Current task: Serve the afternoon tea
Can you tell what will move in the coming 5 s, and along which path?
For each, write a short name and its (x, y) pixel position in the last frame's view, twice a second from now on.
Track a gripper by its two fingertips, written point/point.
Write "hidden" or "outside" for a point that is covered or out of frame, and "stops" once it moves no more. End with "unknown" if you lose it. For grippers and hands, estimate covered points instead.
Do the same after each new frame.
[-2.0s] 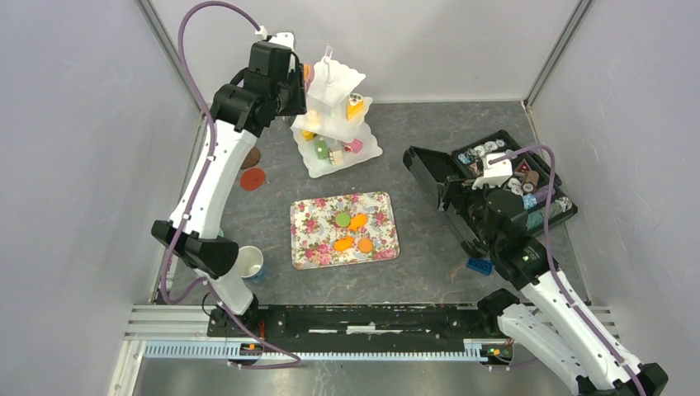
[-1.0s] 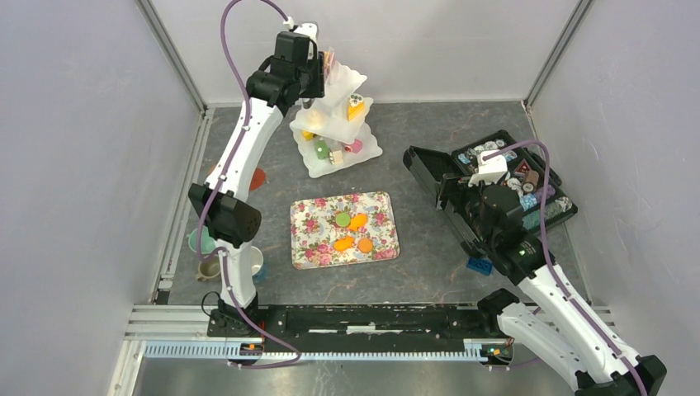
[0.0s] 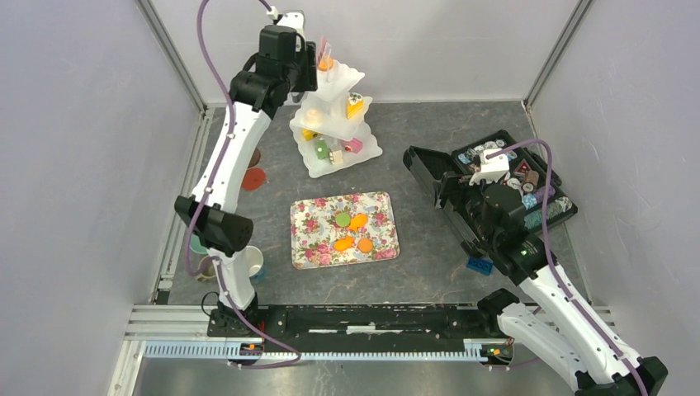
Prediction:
pink tongs: (314, 67) (291, 97) (272, 147) (326, 222) (343, 224) (346, 220) (347, 220) (345, 222) (342, 225) (342, 226) (343, 213)
orange fish-shaped pastry: (358, 222) (358, 222) (358, 222) (358, 222) (358, 222) (358, 222) (358, 222) (358, 222) (358, 222) (358, 219) (358, 202)
robot's left gripper: (295, 76)/(314, 76) (277, 85)/(294, 85) (260, 163)/(279, 163) (312, 233)/(325, 236) (330, 225)/(345, 232) (332, 219)/(348, 229) (332, 222)/(345, 230) (331, 226)/(344, 235) (328, 231)/(342, 240) (329, 232)/(340, 239) (330, 224)/(340, 231)
robot's right gripper: (436, 180)/(470, 177) (434, 180)/(468, 176) (434, 180)/(468, 175) (435, 188)/(469, 183) (437, 190)/(471, 186) (437, 191)/(471, 187) (437, 193)/(470, 189) stops

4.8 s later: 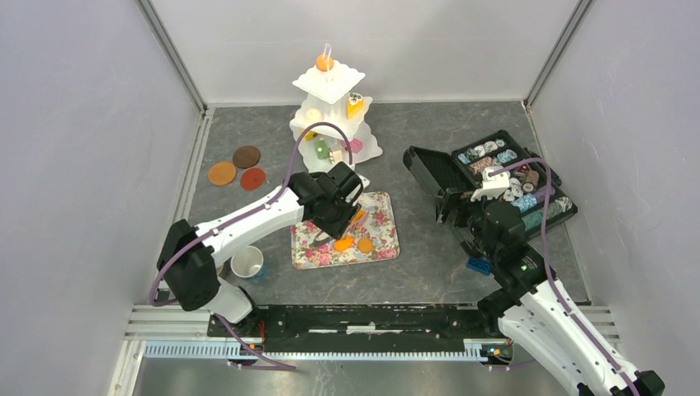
pink tongs: (342, 223) (344, 192) (351, 124) (350, 106) (349, 128) (340, 178) (328, 225) (331, 224) (329, 224) (328, 225) (335, 182)
orange fish-shaped pastry: (357, 217) (361, 175) (360, 102) (354, 118) (350, 129) stops
round green cookie: hidden (340, 219) (340, 219) (340, 219) (340, 219) (340, 219) (340, 219) (340, 218) (341, 217) (339, 217) (345, 167)
robot's left gripper: (330, 228)/(340, 236) (330, 203)/(341, 210) (334, 134)/(348, 139) (334, 107)/(347, 110) (335, 127)/(347, 131) (323, 205)/(333, 210) (317, 234)/(327, 237) (315, 231)/(330, 236) (315, 232)/(329, 237) (316, 233)/(328, 237) (320, 209)/(331, 213)

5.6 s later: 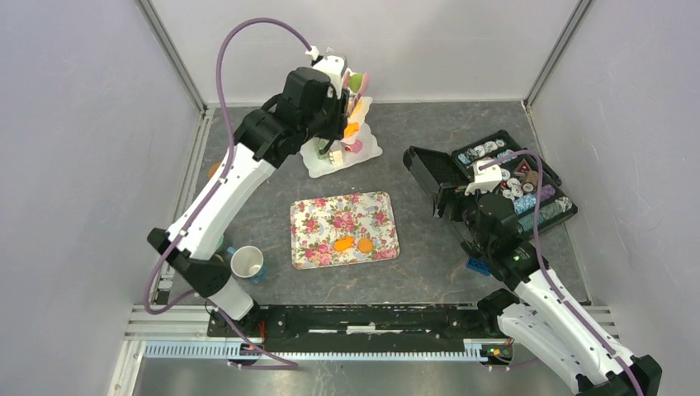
pink tongs: (347, 107) (350, 97) (351, 92) (350, 102) (335, 160) (319, 234) (327, 246) (329, 247) (329, 246) (326, 217) (298, 148)
orange fish-shaped pastry: (343, 244) (343, 244) (343, 244) (343, 244) (343, 244) (343, 244) (343, 243) (342, 241) (341, 239) (340, 204) (307, 125)
robot's left gripper: (332, 119)/(346, 122) (331, 104)/(345, 106) (332, 105)/(348, 108) (333, 103)/(349, 106) (317, 171)/(332, 178) (295, 248)/(308, 254) (303, 251)/(318, 260) (311, 252)/(325, 262) (314, 254)/(323, 261) (313, 234)/(322, 240) (293, 163)/(306, 166)

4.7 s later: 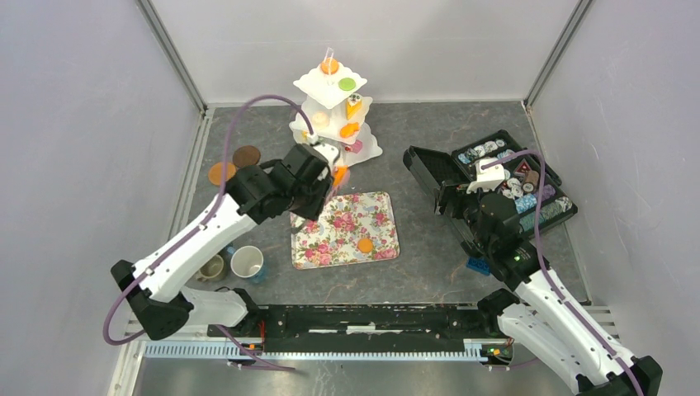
pink tongs: (324, 194) (276, 110) (299, 86) (306, 90) (308, 92) (294, 106) (310, 179) (350, 237) (352, 243) stops
orange fish-shaped pastry: (339, 176) (280, 82) (302, 61) (307, 68) (313, 80) stops
robot's left gripper: (310, 204)/(320, 209) (270, 129)/(282, 129) (291, 102)/(302, 101) (299, 106)/(310, 105) (294, 107)/(311, 106) (268, 121)/(290, 120) (296, 193)/(312, 197) (330, 243)/(346, 252) (331, 249)/(348, 259) (335, 253)/(350, 262) (337, 255)/(348, 262)

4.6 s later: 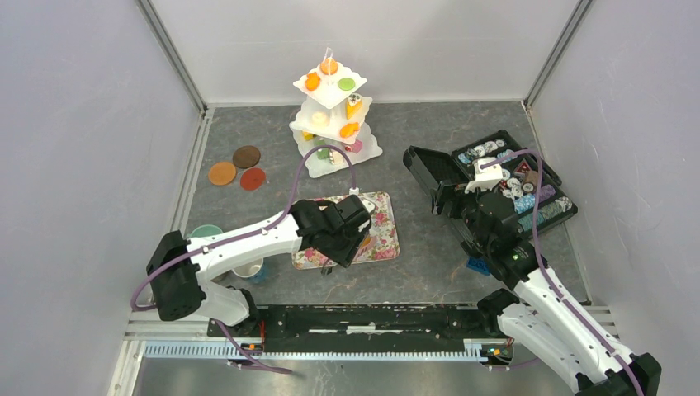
pink tongs: (350, 247) (350, 246) (349, 243) (347, 227) (326, 175) (313, 119) (324, 105) (327, 105) (326, 108) (330, 163) (356, 226)
round orange cookie: (364, 241) (362, 238) hidden hidden (330, 141) (317, 95) (327, 82) (329, 83) (329, 93) stops
robot's left gripper: (337, 254)/(349, 262) (336, 254)/(347, 261) (335, 252)/(346, 258) (332, 243)/(343, 249) (315, 197)/(327, 200) (299, 134)/(313, 134) (311, 120)/(325, 121) (312, 118)/(327, 119) (307, 111)/(327, 111) (301, 175)/(319, 179) (338, 233)/(356, 239)

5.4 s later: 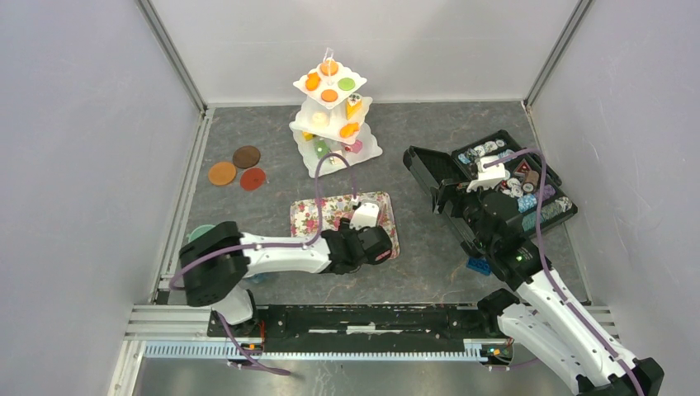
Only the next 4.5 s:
dark brown coaster: (247, 156) (247, 156) (247, 156) (247, 156) (247, 156) (247, 156) (258, 151) (265, 147) stops
robot's left gripper: (350, 243)/(369, 247) (355, 243)/(383, 249) (293, 185)/(323, 177) (230, 180)/(246, 156) (243, 153)/(247, 143) (252, 152)/(255, 144) (267, 145)/(270, 137) (274, 140)/(278, 131) (273, 137)/(280, 121) (239, 142)/(256, 126)
robot's right gripper: (433, 186)/(467, 181) (433, 190)/(466, 185) (433, 190)/(466, 186) (429, 190)/(462, 184) (416, 201)/(446, 192) (419, 198)/(449, 190) (422, 192)/(453, 185) (423, 191)/(455, 185) (423, 191)/(455, 185) (417, 191)/(448, 183)

